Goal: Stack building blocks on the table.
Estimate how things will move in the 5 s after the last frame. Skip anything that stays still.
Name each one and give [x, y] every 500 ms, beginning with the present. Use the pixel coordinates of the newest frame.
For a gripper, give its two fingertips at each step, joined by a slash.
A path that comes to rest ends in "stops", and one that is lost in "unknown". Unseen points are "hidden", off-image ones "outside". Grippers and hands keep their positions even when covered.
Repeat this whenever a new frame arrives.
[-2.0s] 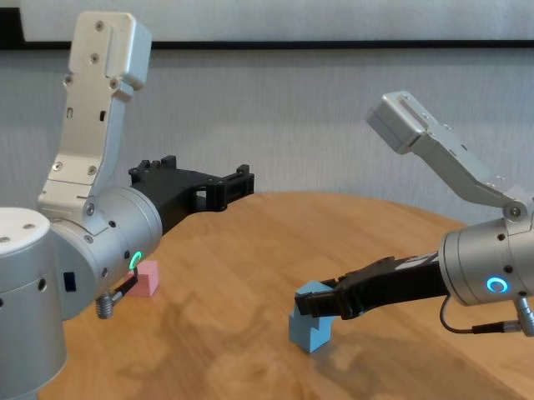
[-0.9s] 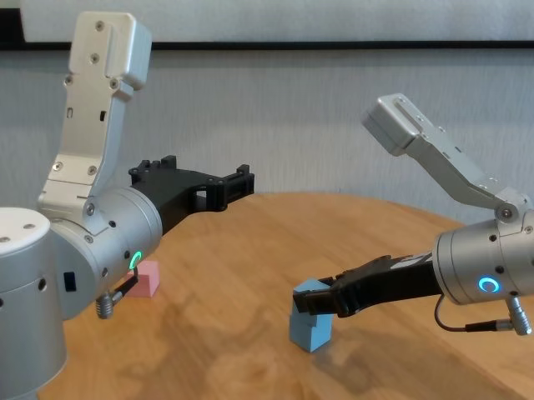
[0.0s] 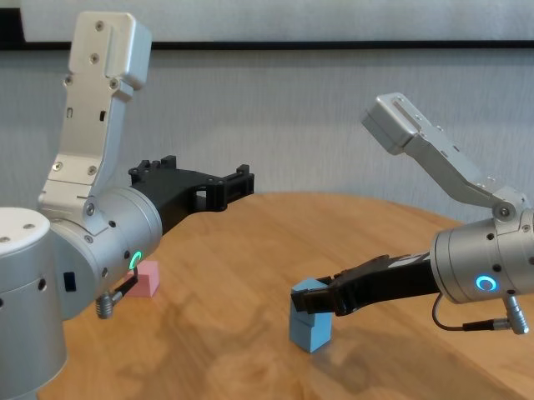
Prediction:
robot's left gripper: [171, 158]/[239, 165] [171, 158]/[239, 165] [171, 158]/[239, 165] [171, 158]/[239, 165] [171, 158]/[239, 165] [171, 158]/[239, 165] [171, 158]/[239, 165] [171, 158]/[239, 165] [171, 158]/[239, 165] [170, 158]/[238, 165] [152, 166]/[220, 172]
robot's right gripper: [289, 308]/[309, 297] [282, 312]/[314, 294] [277, 312]/[321, 288] [289, 282]/[335, 258] [321, 234]/[371, 209] [344, 208]/[398, 182] [346, 206]/[400, 178] [350, 203]/[404, 175] [365, 192]/[422, 165] [372, 196]/[430, 169] [373, 196]/[431, 169]

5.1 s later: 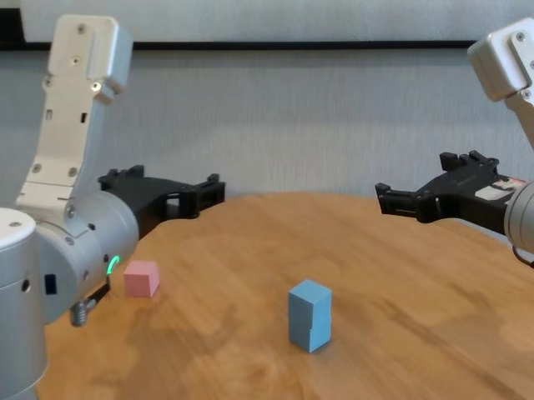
robot's left gripper: [142, 172]/[211, 178] [119, 196]/[189, 199] [114, 213]/[183, 212] [119, 223]/[186, 220] [117, 238]/[184, 239] [101, 257]/[166, 258] [102, 259]/[166, 261] [106, 264]/[169, 267] [106, 268]/[167, 272] [105, 271]/[166, 275] [104, 272]/[165, 275]

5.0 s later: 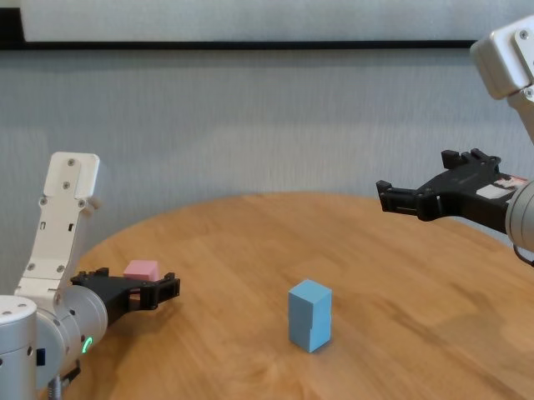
pink cube: [142, 279] [142, 279] [142, 279] [142, 279] [140, 279] [137, 278] [136, 278] [143, 274] [140, 256] [152, 236] [184, 234]
robot's left gripper: [104, 272]/[165, 276] [104, 269]/[164, 273] [103, 268]/[163, 271] [105, 267]/[161, 271] [113, 268]/[154, 270] [120, 269]/[147, 270] [122, 269]/[146, 270] [127, 264]/[152, 266] [125, 246]/[150, 249] [141, 226]/[167, 227] [175, 222]/[201, 223]

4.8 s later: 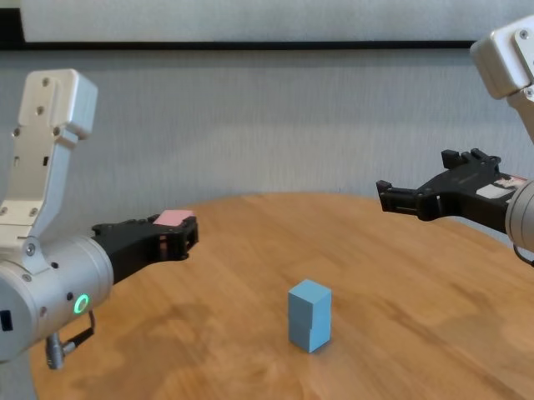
pink cube: [173, 230] [201, 239] [221, 233] [237, 240] [263, 241] [279, 253] [303, 257] [318, 273] [315, 277] [311, 274] [309, 272]
robot's left gripper: [162, 221]/[188, 222] [189, 225]/[215, 226] [208, 224]/[233, 226] [227, 226]/[252, 228] [251, 228]/[277, 231] [273, 235]/[298, 240] [295, 242]/[321, 249] [309, 254]/[334, 261] [305, 259]/[331, 266] [301, 254]/[326, 261] [300, 254]/[325, 261]

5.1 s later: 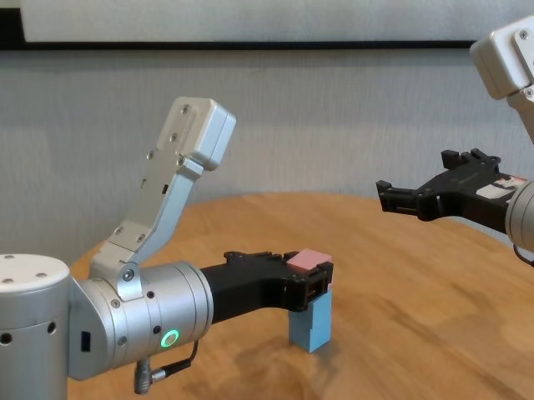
robot's left gripper: [300, 254]/[325, 261] [298, 254]/[323, 261] [296, 256]/[321, 262] [293, 256]/[318, 263] [290, 253]/[315, 260] [290, 253]/[314, 261] [293, 255]/[317, 264] [297, 256]/[322, 266] [299, 260]/[324, 270] [299, 261]/[323, 271] [295, 259]/[327, 272]

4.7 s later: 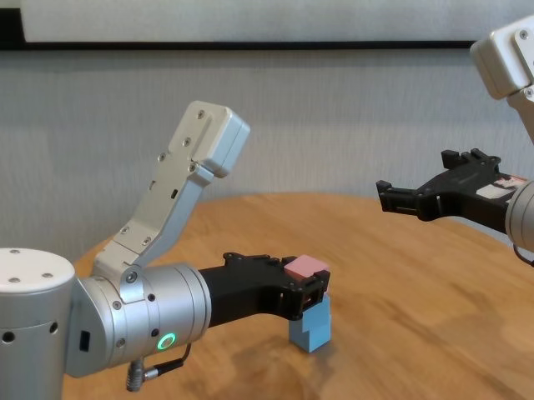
robot's left gripper: [298, 260]/[324, 271] [292, 255]/[331, 270] [278, 230]/[333, 248] [243, 192]/[306, 203] [212, 168]/[277, 175] [195, 169]/[261, 174] [198, 170]/[264, 174] [215, 164]/[282, 169] [220, 164]/[287, 171] [212, 159]/[277, 169] [204, 159]/[269, 169]
robot's right gripper: [374, 193]/[433, 166] [374, 193]/[433, 166] [374, 193]/[433, 166] [374, 193]/[433, 166] [374, 193]/[433, 166] [372, 191]/[431, 164] [355, 182]/[414, 154] [345, 172]/[403, 145] [360, 167]/[420, 141] [375, 170]/[436, 144] [374, 175]/[435, 150]

